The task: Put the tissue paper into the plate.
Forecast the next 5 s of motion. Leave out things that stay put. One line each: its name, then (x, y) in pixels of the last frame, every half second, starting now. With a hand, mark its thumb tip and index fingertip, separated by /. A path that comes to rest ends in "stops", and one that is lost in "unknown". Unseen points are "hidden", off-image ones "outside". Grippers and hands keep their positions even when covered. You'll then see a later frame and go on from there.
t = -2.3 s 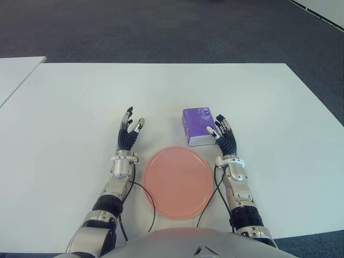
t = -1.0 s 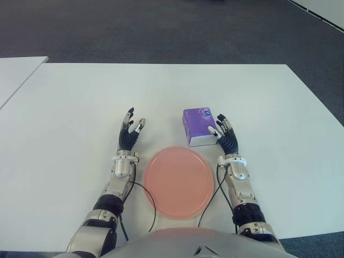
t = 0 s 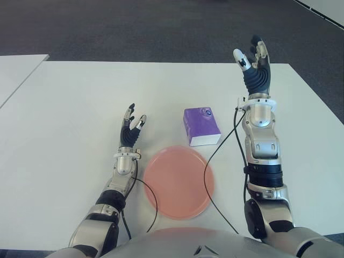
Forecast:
hand on the right: (235, 50)/(256, 36) (202, 60)/(216, 25) (187, 84)/(189, 53) (191, 121)/(182, 98) (202, 128)/(194, 107) (204, 130)/(197, 109) (205, 132)/(197, 111) (205, 132)/(197, 111) (206, 128)/(197, 107) (207, 113)/(199, 88) (207, 112)/(197, 84)

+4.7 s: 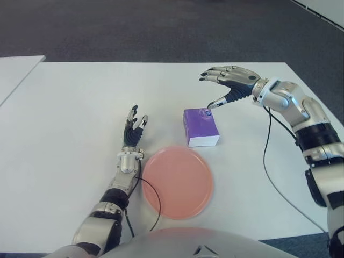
purple tissue pack: (201, 128) (201, 128) (201, 128) (200, 128) (199, 127) (198, 127) (198, 126) (200, 121) stops
hand on the right: (208, 107)/(199, 80) (207, 116)/(196, 87) (204, 132)/(192, 104) (201, 142)/(189, 117) (199, 145)/(187, 119) (199, 145)/(186, 119) (199, 145)/(186, 119) (197, 142)/(190, 113) (193, 139)/(189, 113) (192, 138)/(190, 113) (191, 139)/(191, 117)

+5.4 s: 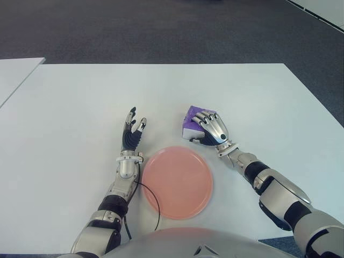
hand on the right: (190, 140)/(192, 119) (188, 141)/(191, 120) (186, 142)/(189, 120) (186, 136)/(192, 115) (187, 126)/(197, 105) (189, 117)/(201, 94) (189, 117)/(201, 94) (188, 123)/(197, 100) (204, 132)/(204, 103) (214, 125)/(207, 96) (226, 115)/(218, 88)

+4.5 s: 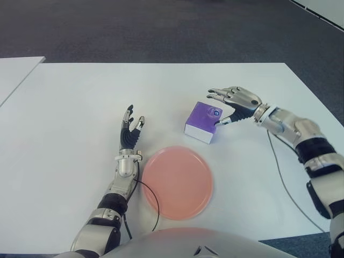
hand on the right: (214, 125)/(207, 96) (226, 115)/(218, 88) (227, 117)/(219, 92) (221, 123)/(210, 98) (219, 121)/(200, 97) (218, 120)/(198, 97) (217, 119)/(196, 96) (220, 120)/(199, 97) (224, 121)/(203, 98) (227, 123)/(206, 99) (226, 115)/(206, 86)

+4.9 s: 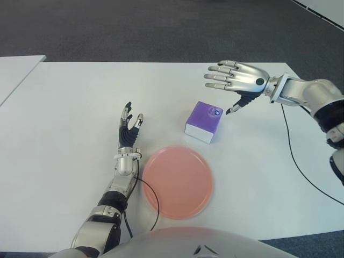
purple tissue pack: (203, 123) (203, 123) (202, 123) (202, 124) (202, 124) (201, 124) (201, 124) (199, 124) (191, 123) stops
hand on the right: (226, 113)/(205, 84) (227, 121)/(207, 94) (220, 131)/(201, 106) (214, 139)/(196, 115) (215, 139)/(196, 116) (214, 139)/(195, 116) (214, 139)/(194, 117) (213, 138)/(192, 117) (207, 134)/(184, 116) (204, 132)/(184, 116) (204, 132)/(185, 115)

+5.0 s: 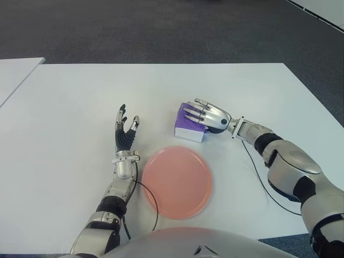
purple tissue pack: (191, 122) (194, 122) (199, 123) (203, 124) (205, 124) (205, 123) (205, 120) (205, 117) (205, 112) (204, 108) (202, 102)
hand on the right: (204, 132)/(185, 115) (205, 132)/(189, 116) (203, 136)/(197, 116) (201, 138)/(202, 116) (200, 137)/(204, 116) (199, 136)/(204, 115) (199, 132)/(206, 113) (198, 128)/(207, 110) (198, 122)/(207, 102) (197, 118)/(205, 97) (194, 112)/(203, 91)

